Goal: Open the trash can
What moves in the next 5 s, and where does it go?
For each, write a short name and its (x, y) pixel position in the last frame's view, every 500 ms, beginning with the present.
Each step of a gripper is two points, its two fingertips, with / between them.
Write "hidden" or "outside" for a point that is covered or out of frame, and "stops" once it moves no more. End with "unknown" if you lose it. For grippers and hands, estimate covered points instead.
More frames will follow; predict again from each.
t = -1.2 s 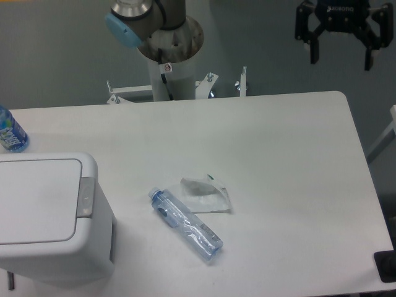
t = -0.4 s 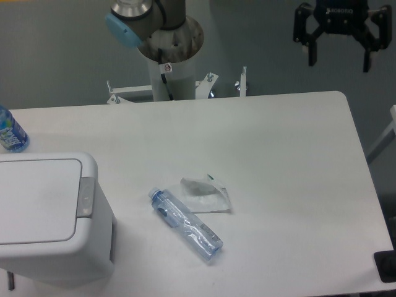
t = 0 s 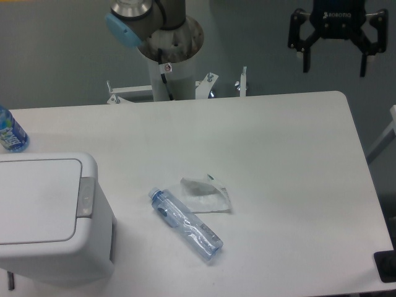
gripper: (362, 74)/(309, 70) (342, 88)/(288, 88) (278, 121)/(229, 121) (227, 150)/(180, 148) (187, 173)/(140, 168) (156, 193)/(108, 187) (143, 202)/(95, 195) (140, 204)/(93, 197) stops

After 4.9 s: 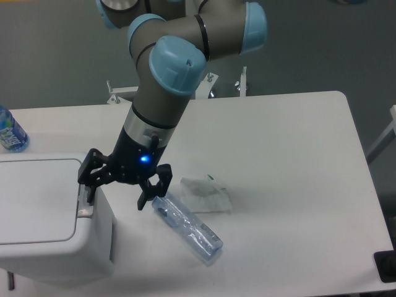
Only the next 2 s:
gripper: (139, 205)/(92, 198) (139, 206)/(92, 199) (155, 206)/(102, 200) (217, 190)/(160, 193) (280, 156)/(230, 159)

